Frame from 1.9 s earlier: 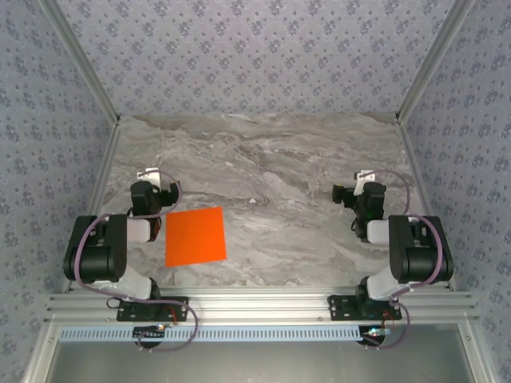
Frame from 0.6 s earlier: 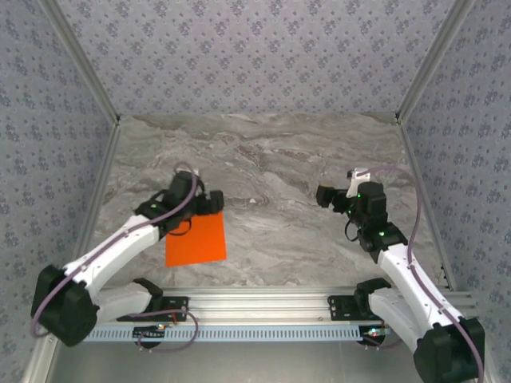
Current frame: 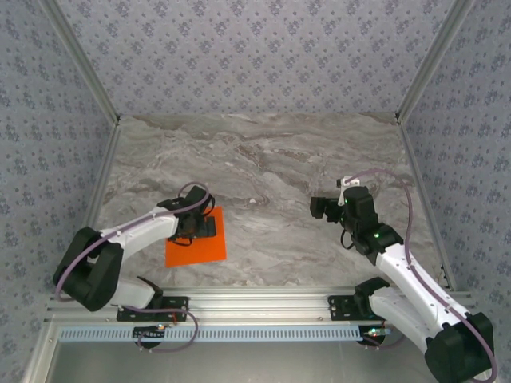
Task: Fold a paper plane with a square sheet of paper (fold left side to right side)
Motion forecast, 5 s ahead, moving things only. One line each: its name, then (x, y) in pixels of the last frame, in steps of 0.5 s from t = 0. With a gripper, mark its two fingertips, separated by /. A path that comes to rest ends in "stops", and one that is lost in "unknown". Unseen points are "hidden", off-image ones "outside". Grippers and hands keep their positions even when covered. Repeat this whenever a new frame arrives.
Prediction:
orange paper sheet: (195, 236) (200, 231) (241, 207) (256, 200) (256, 200) (256, 200) (253, 199) (256, 192) (258, 185) (259, 190) (259, 204)
robot's left gripper: (180, 233)/(207, 229) (192, 230)/(217, 228) (230, 205)/(255, 205) (242, 205)/(267, 204) (239, 212)/(257, 208) (238, 215)/(256, 211) (240, 215)/(254, 211) (230, 207)/(244, 203) (218, 188)/(231, 185) (234, 181)/(239, 185) (243, 192)/(243, 192)
robot's right gripper: (315, 199)/(344, 199) (315, 200)/(343, 199) (313, 201)/(342, 200) (305, 204)/(333, 204) (273, 177)/(298, 178) (259, 182)/(284, 183) (252, 194)/(270, 193) (256, 196)/(260, 195) (267, 183)/(269, 182) (265, 186)/(267, 185) (280, 189)/(294, 186)

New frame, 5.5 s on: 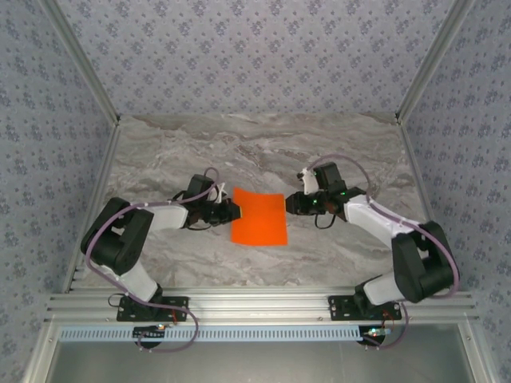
orange paper sheet: (259, 218) (259, 218) (269, 217) stops
robot's left gripper: (241, 216)/(242, 215) (239, 212)/(247, 208) (257, 206)/(268, 202) (259, 208)/(267, 205) (260, 208)/(266, 205) (253, 210)/(263, 206) (254, 214)/(267, 211) (253, 216)/(264, 214) stops
robot's right gripper: (284, 207)/(288, 207) (278, 217)/(280, 217) (276, 217)/(278, 217) (275, 199)/(282, 201) (267, 202)/(270, 204) (273, 205)/(273, 205) (281, 210)/(281, 210) (282, 208)/(288, 209) (295, 199)/(305, 200) (295, 202)/(305, 204) (293, 204)/(304, 205)

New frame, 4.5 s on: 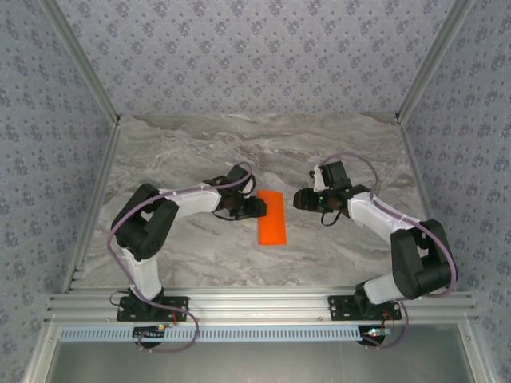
robot's left gripper: (252, 216)/(263, 214) (252, 216)/(264, 215) (252, 216)/(264, 215) (252, 216)/(264, 215) (252, 216)/(263, 215) (252, 207)/(265, 205) (268, 213)/(275, 211) (263, 220)/(270, 219) (251, 218)/(257, 217) (265, 211)/(271, 210) (264, 214)/(269, 213)
robot's right gripper: (295, 202)/(305, 204) (293, 204)/(303, 205) (289, 208)/(299, 209) (282, 216)/(282, 216) stops

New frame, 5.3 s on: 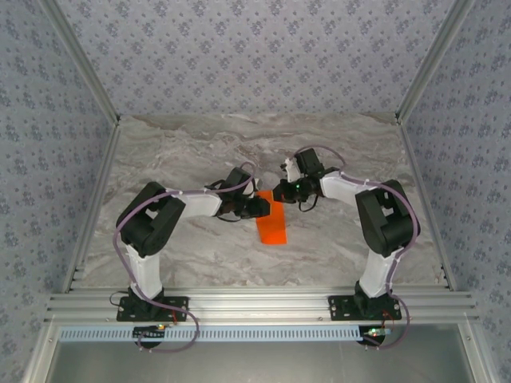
robot's left gripper: (264, 214)/(269, 213) (263, 214)/(269, 213) (264, 221)/(270, 220) (264, 226)/(271, 226) (265, 240)/(271, 241) (265, 245)/(272, 247) (268, 250)/(274, 252) (264, 242)/(270, 243) (269, 241)/(275, 243) (270, 250)/(276, 252) (264, 238)/(271, 239)

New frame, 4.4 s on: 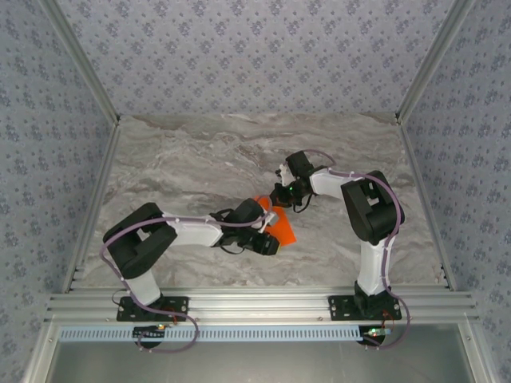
robot's left gripper: (271, 248)/(277, 250) (265, 246)/(272, 248) (269, 230)/(275, 230) (268, 231)/(275, 232) (269, 231)/(275, 232) (268, 231)/(275, 231) (266, 223)/(274, 224) (262, 211)/(269, 211) (251, 191)/(258, 190) (238, 194)/(247, 192) (226, 204)/(237, 202)
robot's right gripper: (270, 205)/(270, 205) (270, 205)/(270, 205) (270, 206)/(270, 206) (270, 193)/(272, 193) (287, 223)/(287, 223) (287, 236)/(287, 236) (288, 236)/(288, 236) (288, 236)/(288, 236) (288, 235)/(288, 235) (287, 234)/(289, 234) (282, 232)/(305, 229)

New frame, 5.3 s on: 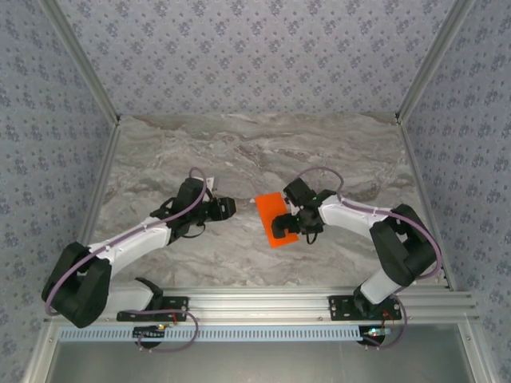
robot's left gripper: (222, 207)/(234, 205) (220, 207)/(232, 205) (222, 208)/(234, 206) (225, 211)/(237, 209) (225, 211)/(237, 209) (226, 211)/(238, 210) (244, 214)/(253, 213) (260, 208)/(267, 206) stops
robot's right gripper: (278, 234)/(304, 230) (261, 243)/(287, 237) (262, 234)/(289, 230) (270, 234)/(296, 230) (265, 239)/(291, 233) (260, 238)/(286, 234) (270, 225)/(294, 227) (281, 224)/(302, 229) (277, 223)/(295, 229) (272, 226)/(287, 234) (272, 225)/(285, 233)

